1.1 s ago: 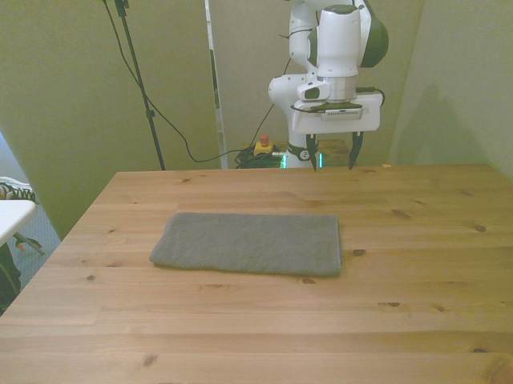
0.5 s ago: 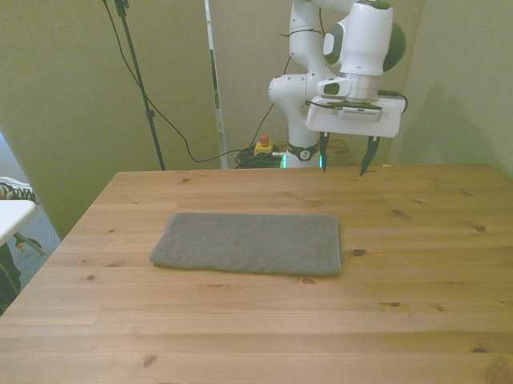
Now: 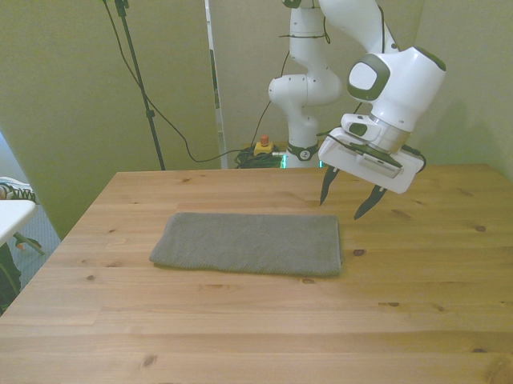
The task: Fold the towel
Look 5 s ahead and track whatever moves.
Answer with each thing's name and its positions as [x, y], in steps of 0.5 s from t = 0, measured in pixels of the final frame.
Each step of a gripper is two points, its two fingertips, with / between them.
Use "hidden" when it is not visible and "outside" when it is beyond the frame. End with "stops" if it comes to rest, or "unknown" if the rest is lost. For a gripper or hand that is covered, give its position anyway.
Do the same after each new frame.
gray towel: [250, 243] [250, 243] [250, 243] [248, 243] [245, 243] [243, 242] [240, 240] [233, 236] [223, 233] [215, 232] [208, 233]
gripper: [324, 200]/[356, 212] [318, 210]/[348, 227] [306, 219]/[336, 237] [277, 222]/[307, 242] [285, 228]/[307, 242] [292, 232]/[303, 239] [294, 226]/[295, 227] [278, 201]/[279, 202] [240, 198]/[241, 199] [219, 201]/[220, 202] [204, 200]/[205, 200]

